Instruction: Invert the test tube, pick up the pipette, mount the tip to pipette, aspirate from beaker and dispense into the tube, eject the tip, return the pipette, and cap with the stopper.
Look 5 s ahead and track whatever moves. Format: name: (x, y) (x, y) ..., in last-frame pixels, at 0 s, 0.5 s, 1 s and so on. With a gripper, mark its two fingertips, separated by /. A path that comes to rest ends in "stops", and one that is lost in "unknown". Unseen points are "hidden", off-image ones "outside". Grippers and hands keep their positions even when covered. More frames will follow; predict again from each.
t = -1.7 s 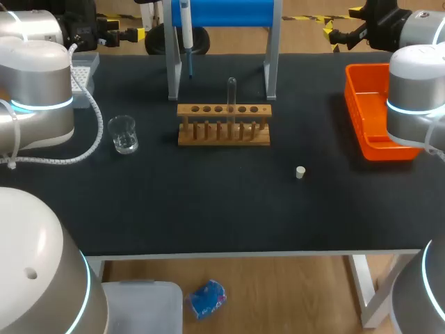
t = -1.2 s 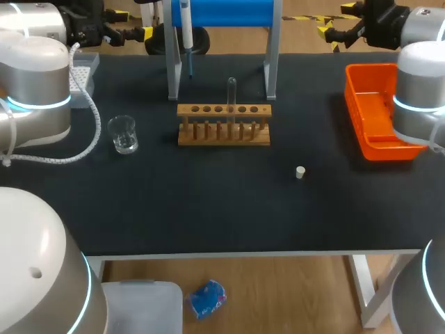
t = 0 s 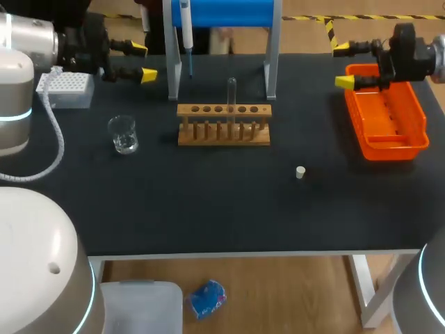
robot's left gripper: (147, 52)/(156, 72) (152, 61)/(162, 80) (166, 62)/(176, 85) (171, 64)/(181, 88) (177, 71)/(186, 95) (181, 74)/(190, 97) stops
robot's right gripper: (332, 80)/(329, 55) (327, 88)/(322, 62) (304, 99)/(298, 75) (280, 104)/(272, 81) (271, 105)/(264, 82) (244, 106)/(236, 83) (232, 104)/(225, 82) (226, 100)/(221, 83) (222, 97)/(219, 88) (221, 94)/(219, 89) (221, 93)/(219, 88)

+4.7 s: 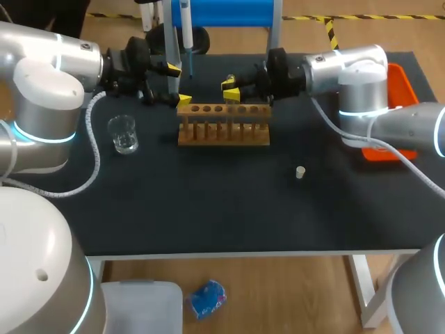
clear glass test tube: (230, 106) (230, 104) (230, 100) (230, 96) (230, 91) (234, 86) (240, 83) (241, 85) (248, 76) (257, 78) (256, 83)
robot's left gripper: (181, 74)/(190, 97) (181, 74)/(190, 97) (181, 74)/(190, 97) (181, 74)/(190, 97) (181, 74)/(190, 97) (181, 74)/(190, 97) (181, 74)/(190, 97) (184, 70)/(192, 97) (190, 73)/(197, 108) (198, 75)/(202, 114) (200, 81)/(198, 116)
robot's right gripper: (221, 94)/(219, 89) (221, 92)/(219, 87) (221, 89)/(219, 83) (220, 84)/(219, 79) (221, 79)/(219, 73) (222, 69)/(220, 64) (237, 61)/(235, 58) (237, 60)/(234, 60) (237, 43)/(236, 46) (242, 50)/(242, 54) (244, 48)/(245, 54)

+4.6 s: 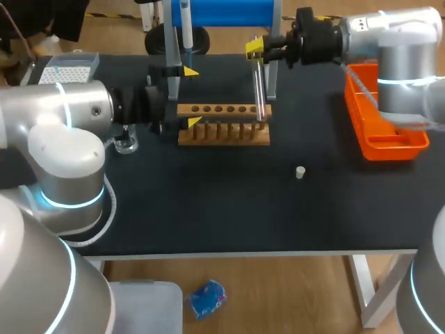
clear glass test tube: (259, 79) (256, 84) (253, 89) (251, 93) (246, 94) (241, 94) (240, 93) (239, 94) (239, 94) (235, 94) (230, 93)
robot's left gripper: (198, 77)/(200, 115) (206, 83)/(203, 117) (214, 89)/(210, 116) (219, 99)/(216, 121) (243, 109)/(236, 131) (253, 104)/(245, 126) (252, 102)/(244, 125) (250, 104)/(244, 121) (250, 111)/(247, 118) (248, 110)/(247, 115) (241, 102)/(240, 109)
robot's right gripper: (243, 49)/(244, 55) (244, 50)/(244, 55) (239, 64)/(240, 69) (239, 64)/(239, 70) (233, 69)/(234, 74) (227, 68)/(228, 74) (225, 69)/(226, 74) (224, 70)/(225, 75) (223, 70)/(224, 76) (225, 61)/(226, 75) (240, 55)/(242, 62)

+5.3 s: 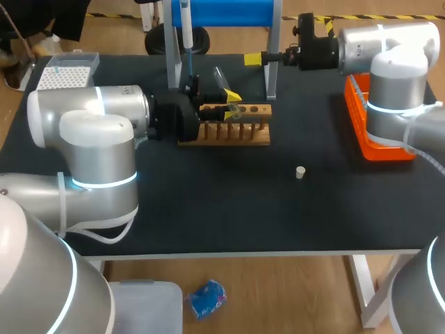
clear glass test tube: (227, 93) (227, 94) (227, 92) (232, 89) (236, 86) (234, 80) (232, 78) (231, 77) (231, 81) (231, 83) (232, 86)
robot's left gripper: (241, 101)/(239, 108) (240, 90)/(240, 99) (240, 86)/(240, 95) (250, 77)/(251, 85) (246, 67)/(247, 75) (247, 56)/(248, 63) (242, 54)/(243, 60) (241, 55)/(242, 62) (240, 60)/(241, 66) (240, 62)/(241, 68) (241, 65)/(242, 71)
robot's right gripper: (242, 59)/(243, 60) (258, 80)/(257, 65) (265, 87)/(262, 66) (282, 100)/(278, 73) (285, 103)/(280, 76) (290, 118)/(285, 90) (285, 119)/(279, 95) stops

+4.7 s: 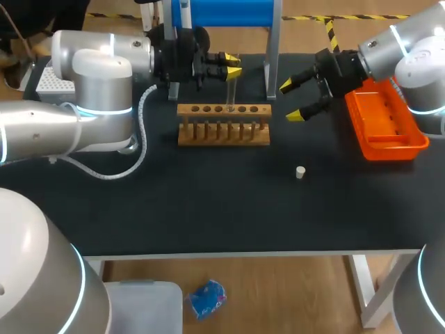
clear glass test tube: (232, 84) (232, 87) (231, 91) (231, 97) (230, 100) stops
robot's left gripper: (240, 63)/(241, 69) (240, 67)/(241, 73) (239, 73)/(240, 78) (238, 77)/(239, 82) (236, 81)/(237, 87) (236, 83)/(237, 88) (222, 75)/(228, 93) (188, 64)/(198, 88) (174, 65)/(187, 89) (156, 55)/(170, 78) (141, 55)/(156, 77)

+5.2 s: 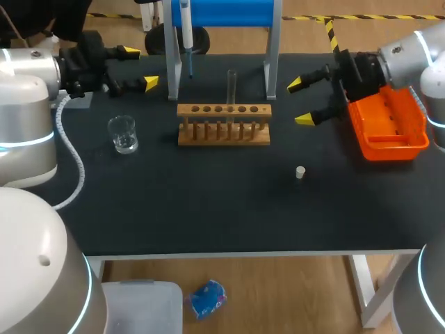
robot's left gripper: (141, 55)/(156, 77) (139, 53)/(155, 75) (112, 47)/(131, 65) (71, 45)/(95, 57) (70, 46)/(95, 57) (47, 54)/(75, 67) (43, 56)/(69, 68) (43, 61)/(68, 70) (45, 60)/(70, 69) (49, 63)/(66, 68) (50, 63)/(64, 68)
robot's right gripper: (293, 121)/(286, 93) (293, 121)/(286, 93) (290, 127)/(282, 100) (287, 152)/(276, 122) (286, 154)/(275, 125) (277, 171)/(266, 144) (276, 176)/(267, 149) stops

